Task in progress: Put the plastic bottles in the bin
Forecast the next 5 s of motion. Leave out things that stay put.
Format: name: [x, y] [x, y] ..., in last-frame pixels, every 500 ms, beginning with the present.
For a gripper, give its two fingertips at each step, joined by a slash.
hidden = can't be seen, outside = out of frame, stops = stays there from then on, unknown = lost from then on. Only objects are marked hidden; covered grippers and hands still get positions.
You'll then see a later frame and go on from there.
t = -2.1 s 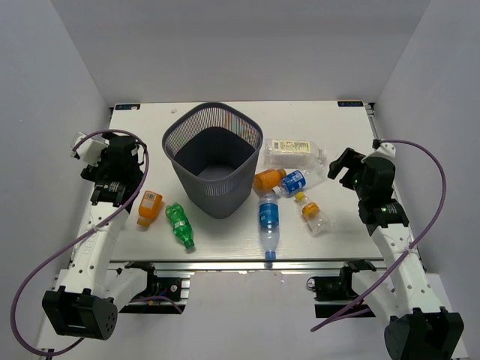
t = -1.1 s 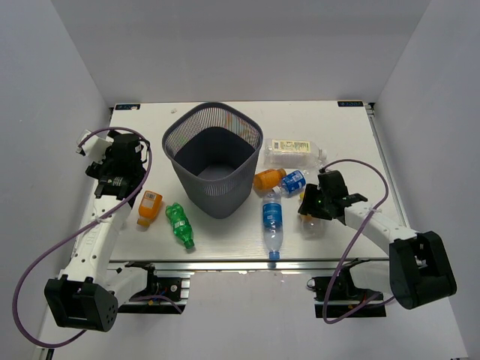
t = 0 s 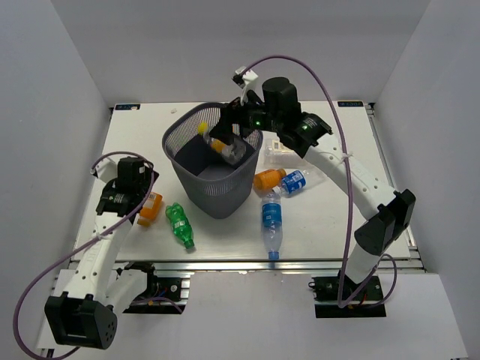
small clear bottle with yellow cap: [223, 144] [218, 162] [215, 175] stops
blue-label bottle with blue cap: [272, 223] [271, 223] [273, 224] [280, 220] [286, 186] [270, 117] [223, 125] [215, 168] stops
green plastic bottle: [180, 225] [180, 225] [180, 225] [180, 225] [180, 225] [180, 225] [180, 225] [180, 225] [174, 220] [155, 185] [156, 122]
robot's left gripper: [135, 196]/[149, 174] [146, 209]/[165, 191] [148, 213]/[167, 196] [147, 213]/[166, 196] [148, 212]/[167, 196] [152, 216]/[170, 200] [159, 230]/[178, 214] [167, 231]/[186, 216] [172, 227]/[181, 219] [139, 188]/[149, 176] [147, 116]/[159, 106]
robot's right gripper: [211, 132]/[227, 119] [249, 138]/[271, 124] [275, 203]/[297, 202] [266, 217]/[278, 218] [283, 180]/[294, 181] [253, 96]/[266, 89] [205, 119]/[225, 102] [244, 124]/[267, 111] [293, 146]/[316, 143] [298, 150]/[322, 149] [306, 157]/[329, 159]

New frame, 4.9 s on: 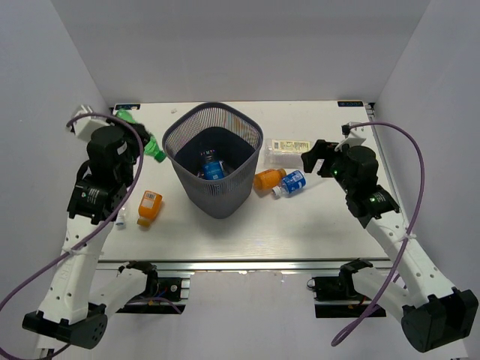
green plastic bottle: [139, 135] [200, 128] [227, 173] [225, 182] stops
blue-label bottle with white cap: [299, 180] [299, 180] [299, 180] [299, 180] [299, 178] [308, 183] [302, 140] [233, 106] [226, 151] stops
robot's left gripper: [131, 136]/[142, 124] [205, 111]/[223, 105] [191, 109]/[213, 102] [137, 116]/[156, 100] [125, 155]/[140, 135] [126, 159]/[140, 139] [130, 168]/[142, 147] [129, 186]/[143, 165] [127, 201]/[139, 179] [128, 211]/[138, 188] [140, 215]/[145, 190]
robot's right gripper: [303, 154]/[327, 155] [312, 164]/[333, 170] [312, 168]/[332, 177] [304, 173]/[322, 185] [298, 167]/[314, 181] [309, 174]/[316, 181] [299, 124]/[311, 124] [214, 109]/[227, 91] [212, 125]/[227, 107] [268, 122]/[288, 116] [304, 124]/[325, 124]

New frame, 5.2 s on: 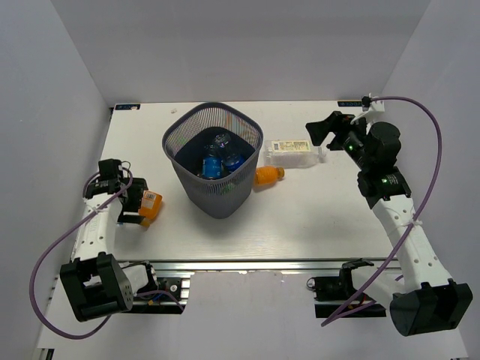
orange bottle with barcode label: [149, 208] [151, 207] [155, 214] [152, 208] [136, 157] [182, 109] [201, 144] [197, 169] [194, 169] stops
orange juice bottle: [267, 175] [267, 175] [267, 175] [267, 175] [267, 175] [267, 175] [267, 175] [267, 173] [267, 173] [270, 160] [265, 115]
robot's left gripper: [143, 216]/[146, 191] [149, 218]/[149, 194] [153, 224]/[153, 202] [149, 217]/[150, 198] [117, 165]/[120, 145] [175, 106]/[189, 94] [183, 118]/[207, 108] [131, 129]/[151, 111] [117, 176]/[129, 153] [116, 194]/[127, 171] [117, 204]/[128, 181]
robot's right gripper: [308, 124]/[329, 124] [308, 126]/[328, 127] [309, 126]/[330, 128] [314, 129]/[335, 133] [309, 145]/[330, 145] [285, 171]/[297, 156] [264, 178]/[271, 158] [261, 176]/[265, 154] [260, 186]/[262, 167] [262, 179]/[264, 163] [272, 115]/[286, 99]

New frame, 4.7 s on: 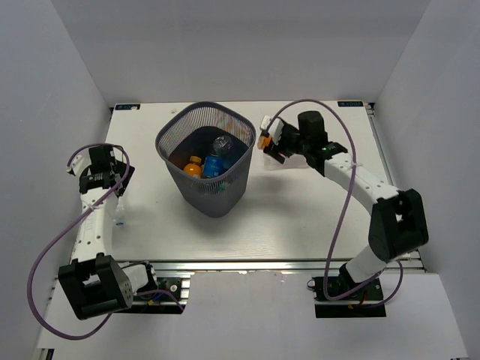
orange juice bottle: [271, 146] [259, 85] [206, 148] [205, 184] stops
clear unlabelled bottle: [119, 196] [119, 196] [119, 196] [119, 196] [119, 196] [120, 194] [123, 181] [137, 112] [201, 105] [217, 135] [220, 156]
robot's left gripper: [115, 198]/[126, 175] [117, 206]/[128, 183] [118, 205]/[130, 182] [115, 194]/[130, 173] [100, 189]/[117, 171] [108, 204]/[125, 188] [117, 199]/[128, 188] [117, 121]/[130, 107] [210, 111]/[228, 106] [204, 115]/[230, 109] [169, 80]/[198, 70]
robot's right gripper: [266, 151]/[273, 133] [246, 91]/[262, 71] [197, 146]/[209, 122] [239, 114]/[260, 94] [315, 113]/[341, 107] [321, 120]/[343, 117] [323, 133]/[346, 132] [325, 134]/[346, 135] [317, 152]/[333, 132] [326, 165]/[331, 143] [325, 160]/[328, 141]

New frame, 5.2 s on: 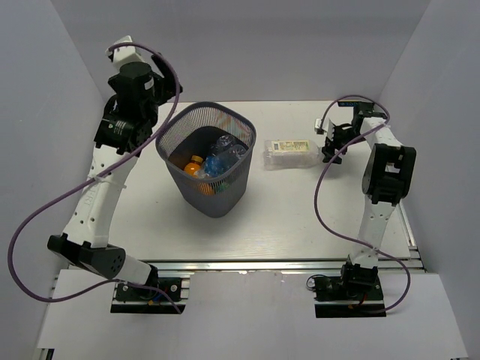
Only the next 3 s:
large square clear bottle with yellow label: [293, 154] [290, 153] [293, 122] [281, 82] [209, 124] [202, 144] [202, 144]
robot's left gripper: [145, 90]/[172, 76] [127, 101]/[153, 85] [130, 126]/[153, 110] [115, 149]/[135, 130] [123, 158]/[142, 139] [122, 159]/[141, 140] [116, 169]/[132, 149]
robot's right gripper: [323, 161]/[325, 143] [312, 161]/[312, 148] [315, 158]/[316, 148] [300, 98]/[307, 85] [248, 126]/[252, 102] [254, 108]/[270, 80] [316, 128]/[343, 125]

